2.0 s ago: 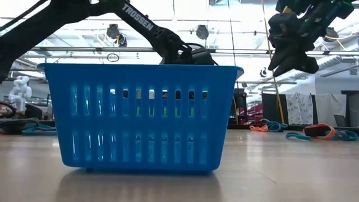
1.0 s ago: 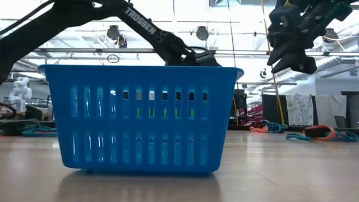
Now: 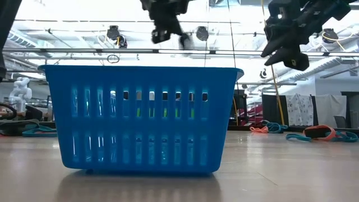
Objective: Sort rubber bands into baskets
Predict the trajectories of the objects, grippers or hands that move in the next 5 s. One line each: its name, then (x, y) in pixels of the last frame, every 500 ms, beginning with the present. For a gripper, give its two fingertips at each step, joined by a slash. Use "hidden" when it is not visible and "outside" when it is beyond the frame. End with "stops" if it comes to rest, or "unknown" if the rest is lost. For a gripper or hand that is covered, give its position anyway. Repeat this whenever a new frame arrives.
robot's left gripper: (178, 35)/(178, 35) (152, 50)/(152, 50) (140, 67)/(140, 67) (92, 74)/(92, 74) (117, 68)/(117, 68) (216, 33)/(217, 31) (199, 65)/(201, 53) (105, 86)/(106, 74) (43, 103)/(40, 101) (27, 121)/(25, 121) (19, 128)/(18, 127)
robot's right gripper: (262, 58)/(264, 65) (263, 56)/(265, 64) (263, 56)/(265, 64) (258, 56)/(260, 64) (261, 54)/(262, 62) (311, 84)/(310, 89) (312, 98)/(307, 101) (281, 103)/(277, 106) (277, 106)/(273, 109) stops

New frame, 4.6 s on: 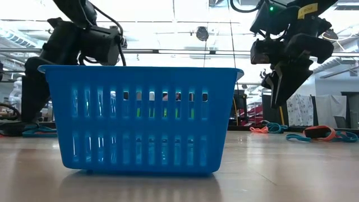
black rubber band: (16, 127) (16, 126) (31, 111) (126, 75) hidden hidden hidden hidden hidden hidden hidden
black rubber band: (317, 132) (317, 132) (317, 132) (317, 132) (317, 132) (317, 132) (317, 132) (317, 132) (317, 132) (313, 127) (298, 102)
orange rubber band: (320, 132) (320, 132) (320, 132) (320, 132) (320, 132) (320, 132) (320, 132) (320, 132) (320, 133) (317, 127) (301, 103)
robot's left gripper: (25, 122)/(24, 122) (19, 128)/(18, 127) (36, 109)/(36, 109) (124, 72)/(124, 71) (175, 100)/(175, 99) (178, 97)/(180, 94) (175, 99)/(178, 94) (174, 96)/(176, 91) (169, 99)/(170, 95) (166, 100)/(166, 96) (171, 97)/(172, 92)
robot's right gripper: (277, 105)/(273, 109) (278, 105)/(274, 108) (279, 105)/(275, 109) (281, 106)/(277, 109) (307, 112)/(305, 115) (317, 102)/(315, 106) (314, 103)/(310, 106) (314, 111)/(309, 114) (314, 133)/(310, 133) (308, 135)/(307, 135) (290, 98)/(290, 98)

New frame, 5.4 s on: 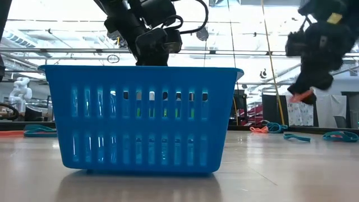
black rubber band: (303, 95) (304, 110) (305, 125) (280, 93) (259, 61) (244, 35) (235, 24) (234, 25) (233, 25) (206, 59) hidden
orange rubber band: (301, 97) (312, 116) (323, 135) stops
robot's left gripper: (173, 96)/(174, 91) (175, 95)/(176, 90) (179, 92)/(181, 87) (184, 88)/(187, 82) (219, 45)/(220, 30) (236, 30)/(236, 15) (236, 29)/(236, 14) (236, 26)/(236, 25) (235, 28)/(235, 28) (194, 66)/(194, 66) (154, 92)/(154, 91)
robot's right gripper: (293, 93)/(293, 93) (299, 114)/(300, 115) (299, 113)/(305, 122) (294, 108)/(294, 109) (263, 50)/(263, 50) (249, 27)/(249, 27) (240, 21)/(240, 21) (238, 22)/(238, 23) (240, 23)/(240, 27) (246, 58)/(251, 71) (270, 101)/(278, 104)

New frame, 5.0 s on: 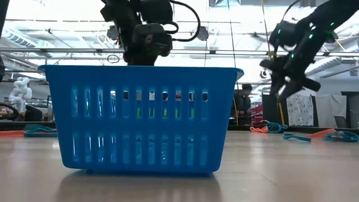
black rubber band: (277, 129) (277, 129) (277, 129) (277, 129) (277, 129) (273, 120) (273, 105) (247, 76) (228, 49) (217, 32) (217, 34)
teal rubber band: (274, 126) (274, 126) (274, 126) (274, 126) (272, 127) (272, 125) (267, 130) stops
robot's left gripper: (154, 92)/(154, 91) (153, 93)/(154, 93) (153, 93)/(156, 89) (150, 93)/(157, 83) (163, 80)/(169, 68) (161, 81)/(167, 69) (164, 81)/(169, 70) (197, 57)/(198, 43) (211, 36)/(211, 20) (213, 38)/(214, 22) (215, 37)/(216, 24)
robot's right gripper: (270, 101)/(278, 104) (276, 117)/(283, 118) (277, 122)/(285, 122) (277, 125)/(284, 125) (276, 130)/(282, 129) (278, 127)/(279, 127) (279, 103)/(279, 103) (242, 71)/(242, 71) (220, 37)/(220, 37) (218, 33)/(218, 33) (217, 35)/(217, 35)

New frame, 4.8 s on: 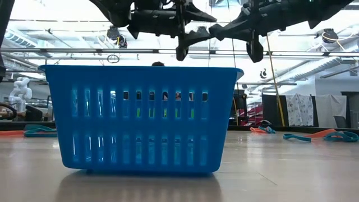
robot's left gripper: (215, 35)/(216, 20) (215, 36)/(215, 35) (206, 53)/(206, 52) (160, 91)/(160, 91) (168, 100)/(170, 98) (168, 100)/(171, 95) (163, 78)/(165, 72) (113, 67)/(115, 62) (101, 97)/(109, 97) (107, 119)/(115, 119) (107, 123)/(114, 123)
robot's right gripper: (217, 35)/(217, 35) (217, 36)/(217, 36) (219, 31)/(220, 38) (234, 45)/(232, 55) (231, 34)/(231, 45) (233, 13)/(234, 28) outside/(245, 16) outside/(249, 17) (242, 11)/(242, 26) (253, 6)/(253, 23) (251, 7)/(251, 24)

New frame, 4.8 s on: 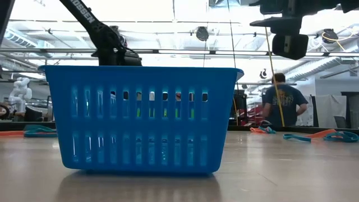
robot's left gripper: (107, 122)/(115, 122) (109, 123)/(112, 123) (107, 121)/(107, 121) (108, 92)/(108, 92) (113, 100)/(115, 99) (111, 133)/(122, 132) (119, 133)/(131, 132) (125, 133)/(136, 132) (130, 133)/(131, 133) (108, 101)/(108, 101) (3, 49)/(3, 49)
robot's right gripper: (251, 7)/(252, 24) (251, 7)/(251, 24) (251, 7)/(252, 24) (251, 8)/(251, 24) (250, 10)/(249, 26) (251, 11)/(250, 27) (251, 12)/(251, 28) (251, 12)/(251, 28) (249, 14)/(249, 30) (248, 15)/(248, 30) (256, 10)/(254, 27)

